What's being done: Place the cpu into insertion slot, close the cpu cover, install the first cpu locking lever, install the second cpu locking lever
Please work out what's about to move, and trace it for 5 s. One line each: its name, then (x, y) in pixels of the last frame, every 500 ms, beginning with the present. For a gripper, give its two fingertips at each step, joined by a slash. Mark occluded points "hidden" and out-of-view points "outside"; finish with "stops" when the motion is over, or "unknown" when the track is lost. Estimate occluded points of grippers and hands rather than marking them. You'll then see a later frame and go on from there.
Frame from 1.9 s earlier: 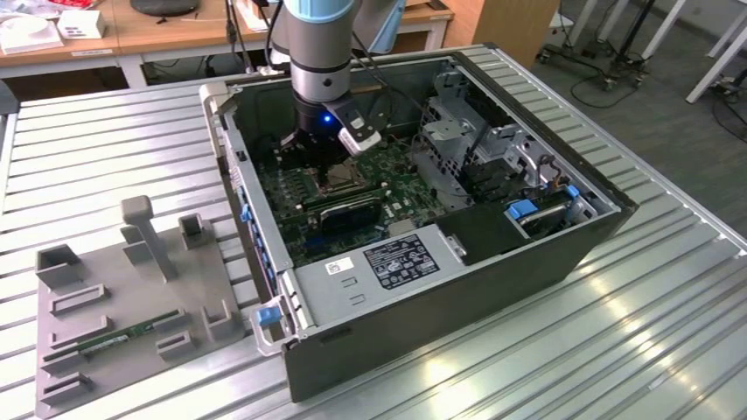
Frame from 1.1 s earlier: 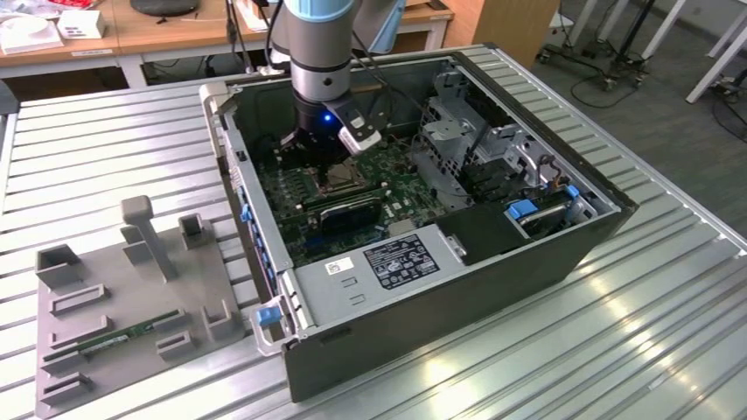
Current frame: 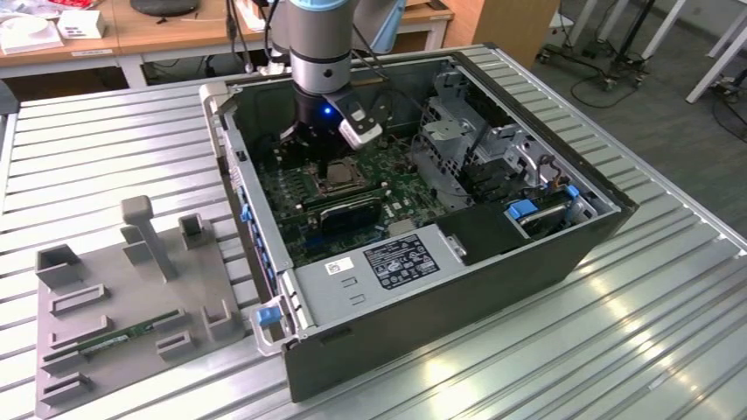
gripper: (325, 178)/(324, 178) (325, 175)/(324, 175) (325, 172)/(324, 172) (325, 171)/(324, 171) (325, 171)/(325, 171) (330, 169)/(329, 170) (336, 168)/(336, 168) stops

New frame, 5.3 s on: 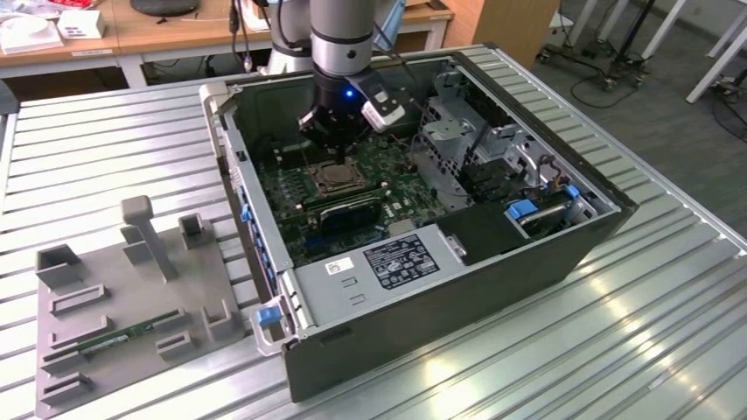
gripper: (341, 165)/(341, 165) (340, 166)/(339, 166) (340, 166)/(340, 166) (340, 167)/(340, 167) (340, 167)/(339, 167) (337, 168)/(336, 168) (332, 169)/(331, 169) (324, 171)/(324, 171) (317, 173)/(316, 173) (308, 175)/(308, 176) (306, 176)/(305, 176)

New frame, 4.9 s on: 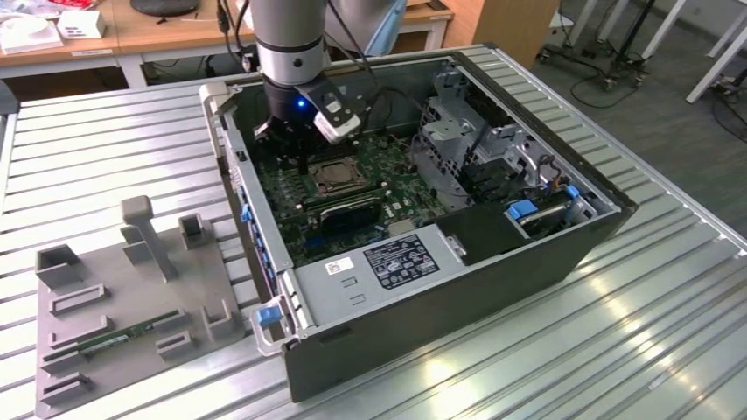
gripper: (306, 176)/(305, 176) (306, 176)/(305, 176) (305, 173)/(305, 173) (305, 168)/(305, 168) (304, 165)/(303, 165) (301, 162)/(301, 162) (299, 161)/(299, 161) (298, 159)/(297, 159) stops

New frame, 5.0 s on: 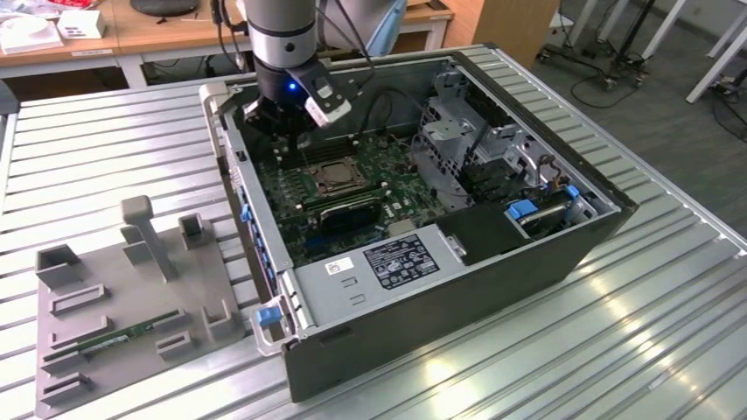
metal cpu locking lever: (302, 154) (303, 153) (304, 153) (304, 152) (306, 151) (319, 149) (328, 149) stops
gripper: (295, 154)/(295, 154) (294, 152)/(294, 152) (294, 152)/(294, 152) (296, 150)/(295, 150) (301, 148)/(301, 148) (309, 146)/(309, 146) (313, 145)/(313, 145) (315, 145)/(314, 145) (319, 144)/(318, 144) (322, 147)/(321, 148) (323, 149)/(322, 149)

